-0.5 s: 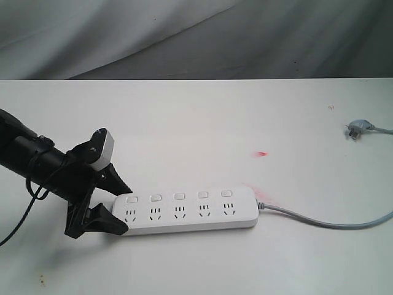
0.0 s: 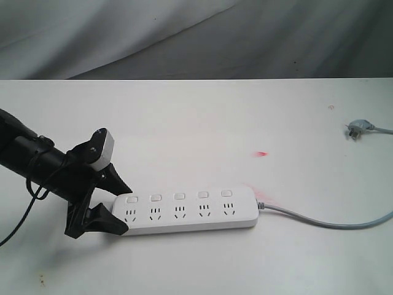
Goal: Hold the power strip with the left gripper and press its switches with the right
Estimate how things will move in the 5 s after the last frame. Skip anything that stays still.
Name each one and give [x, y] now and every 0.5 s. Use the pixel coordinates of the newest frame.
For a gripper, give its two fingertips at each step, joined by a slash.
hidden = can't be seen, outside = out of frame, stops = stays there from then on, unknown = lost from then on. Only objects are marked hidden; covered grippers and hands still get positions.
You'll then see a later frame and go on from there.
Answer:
robot's left gripper: [123, 190]/[122, 219] [123, 190]/[122, 219] [123, 190]/[122, 219] [123, 190]/[122, 219] [122, 190]/[121, 220] [113, 187]/[114, 222] [84, 106]/[89, 128] outside outside stops

